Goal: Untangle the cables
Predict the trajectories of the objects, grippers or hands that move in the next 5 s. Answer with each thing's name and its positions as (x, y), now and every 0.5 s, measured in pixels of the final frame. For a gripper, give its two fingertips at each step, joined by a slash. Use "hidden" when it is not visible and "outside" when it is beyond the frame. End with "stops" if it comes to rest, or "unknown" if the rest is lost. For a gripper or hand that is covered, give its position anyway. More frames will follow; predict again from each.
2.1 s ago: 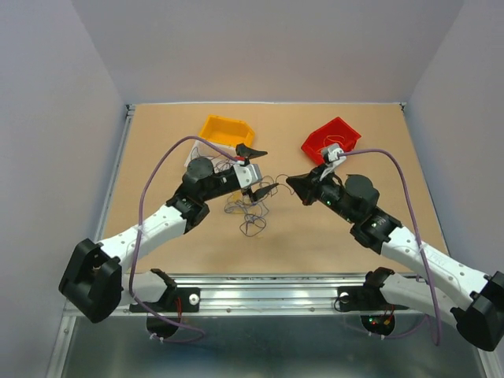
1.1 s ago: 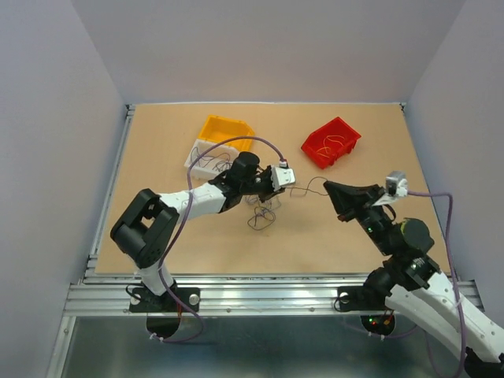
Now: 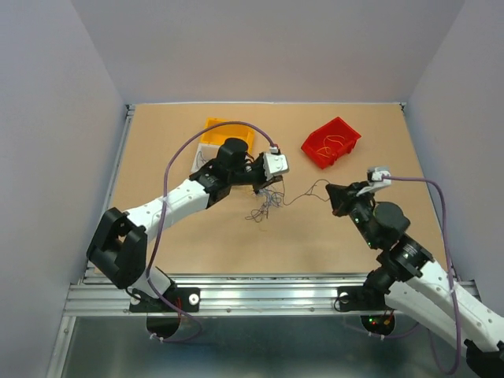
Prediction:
dark purple cable: (287, 198) (258, 205) (238, 203) (248, 186) (248, 193) (236, 179) (205, 150) (179, 143) (206, 136) (234, 130) (236, 135)
blue cable: (267, 201) (257, 208) (250, 216) (247, 206) (251, 203) (241, 189) (233, 174) (247, 172) (265, 187) (284, 202) (292, 210)
yellow cable: (258, 191) (248, 199) (236, 208) (234, 203) (241, 198) (234, 191) (229, 180) (231, 169) (249, 174) (267, 178) (276, 182)
robot's left gripper: (283, 179)/(283, 179) (271, 172)/(271, 172) (262, 131)/(262, 131) (263, 120)/(263, 120) (266, 142)/(266, 142) (259, 121)/(259, 121) (172, 38)/(172, 38) (52, 46)/(52, 46) (71, 77)/(71, 77) (222, 63)/(222, 63) (232, 75)/(232, 75)
robot's right gripper: (327, 184)/(327, 184) (286, 190)/(300, 183) (255, 199)/(269, 185) (254, 196)/(265, 177) (254, 202)/(263, 183) (237, 193)/(241, 185) (239, 186)/(239, 186) (280, 168)/(280, 168) (291, 173)/(297, 171) (280, 184)/(300, 175) (273, 188)/(288, 183)

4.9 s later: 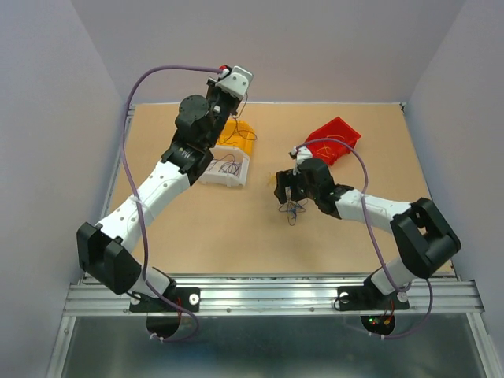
dark purple cable: (239, 132) (227, 145) (224, 151) (223, 156) (222, 157) (222, 158) (223, 158) (225, 157) (226, 158) (222, 160) (223, 164)
yellow cable: (275, 180) (278, 186) (281, 189) stops
robot's left gripper: (236, 74)/(236, 74) (223, 95)/(223, 95) (222, 101)/(222, 101) (209, 108)/(209, 108) (207, 118)/(207, 118) (204, 123)/(204, 123) (202, 121)/(202, 121) (202, 123)/(202, 123) (202, 123)/(202, 123) (209, 128)/(209, 128) (223, 136)/(223, 136)
robot's right gripper: (275, 191)/(295, 185) (284, 197)/(284, 197) (274, 199)/(287, 192) (267, 193)/(274, 189) (246, 181)/(252, 177) (245, 165)/(259, 158) (242, 165)/(253, 158) (243, 161)/(251, 158) (246, 159)/(246, 159) (230, 160)/(230, 160) (230, 170)/(230, 170)

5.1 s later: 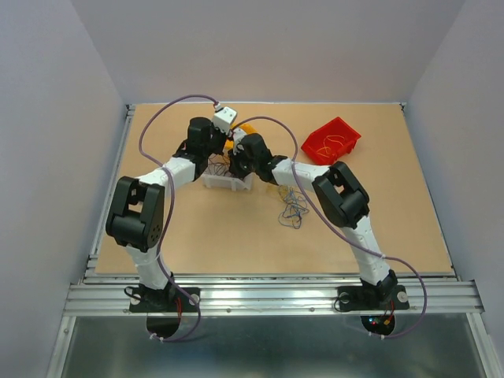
white bin: (228, 170) (235, 179) stops
dark purple cable: (224, 165) (229, 169) (230, 169) (234, 170) (235, 170) (235, 170) (238, 169) (239, 169) (238, 172) stops
robot's left gripper: (224, 137)/(224, 137) (227, 145)/(227, 145) (228, 145)/(228, 145) (229, 145)/(229, 145) (231, 146)/(231, 146) (233, 147)/(233, 147) (233, 146)/(236, 149) (230, 140)/(234, 144) (228, 143)/(236, 153) (221, 147)/(225, 151) (209, 145)/(214, 149)
robot's right gripper: (229, 171)/(229, 171) (233, 178)/(239, 173) (233, 172)/(245, 164) (233, 162)/(244, 155) (233, 152)/(242, 147) (232, 152)/(239, 149) (241, 149)/(241, 149) (252, 162)/(252, 162) (249, 171)/(249, 171) stops

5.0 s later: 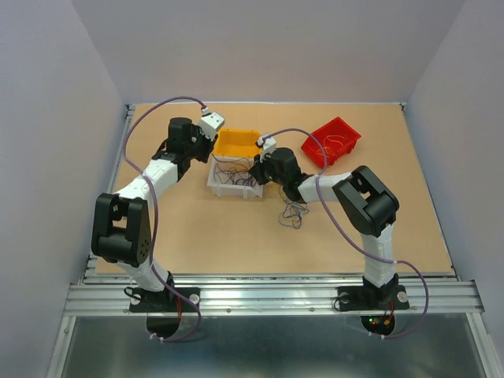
robot's left gripper: (209, 145)/(214, 149) (213, 153)/(220, 158) (220, 163)/(220, 163) (228, 170)/(228, 170) (227, 166)/(227, 166) (222, 159)/(225, 162) (219, 154)/(223, 156) (215, 151)/(218, 154) stops
robot's right gripper: (249, 171)/(249, 171) (249, 171)/(249, 171) (248, 171)/(248, 171) (244, 169)/(244, 169) (245, 170)/(247, 169) (239, 173)/(252, 166) (235, 171)/(247, 160) (232, 180)/(241, 167) (222, 179)/(229, 168) (227, 175)/(227, 175) (231, 172)/(231, 172)

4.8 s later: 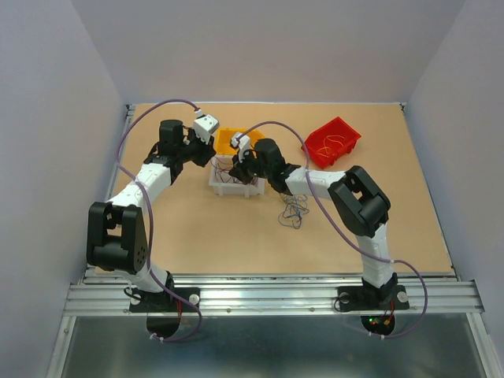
white bin: (237, 176) (240, 176) (242, 177) (233, 186) (229, 189) stops
yellow bin: (239, 143) (241, 144) (243, 145) (242, 153) (239, 157) stops
dark purple cable: (234, 172) (237, 173) (238, 175) (230, 183) (228, 188) stops
blue cable: (294, 211) (294, 211) (294, 211) (294, 211) (294, 211) (294, 211) (292, 211) (287, 216) (285, 220) (280, 219) (274, 215)
yellow cable: (283, 191) (283, 191) (283, 191) (283, 191) (283, 191) (283, 191) (283, 188) (281, 183) (282, 187) (276, 188) (271, 181)
robot's left gripper: (213, 150)/(216, 152) (213, 151)/(216, 153) (213, 152)/(216, 154) (212, 150)/(215, 152) (209, 149)/(214, 152) (205, 150)/(218, 161) (177, 143)/(204, 157) (212, 148)/(233, 170) (261, 145)/(276, 173) (273, 173)/(273, 173) (265, 162)/(265, 162)
robot's right gripper: (228, 173)/(228, 173) (242, 168)/(242, 168) (239, 177)/(239, 177) (223, 193)/(223, 192) (230, 193)/(238, 182) (255, 183)/(273, 171) (276, 193)/(285, 189) (278, 179)/(278, 179) (277, 191)/(277, 191) (277, 194)/(277, 194) (269, 213)/(278, 202)

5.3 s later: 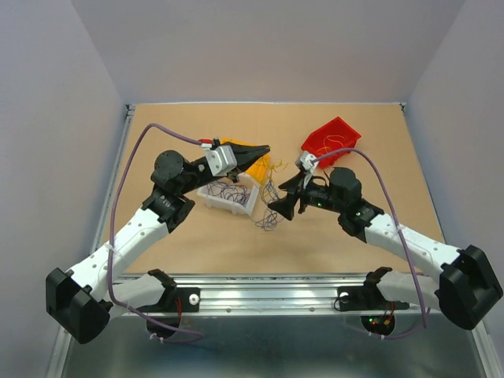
blue cable: (269, 208) (270, 213) (271, 211) (273, 214) stops
yellow cable: (273, 170) (271, 161) (244, 98) (258, 144) (279, 179) (282, 183) (284, 182) (291, 164) (323, 135) (326, 135) (328, 143)
robot's left gripper: (270, 148)/(270, 148) (273, 139)/(273, 139) (217, 61)/(217, 61) (263, 136)/(263, 136) (274, 159)/(274, 159) (280, 167)/(280, 167) (285, 174)/(285, 174) (258, 138)/(277, 161) (245, 133)/(268, 151) (261, 139)/(280, 161) (275, 143)/(290, 167)
robot's right gripper: (267, 206)/(276, 189) (262, 206)/(265, 199) (264, 203)/(264, 203) (277, 200)/(290, 181) (283, 191)/(300, 176) (279, 185)/(295, 171) (280, 185)/(280, 184) (287, 173)/(287, 173) (323, 137)/(323, 137) (327, 130)/(335, 134) (327, 128)/(346, 137)

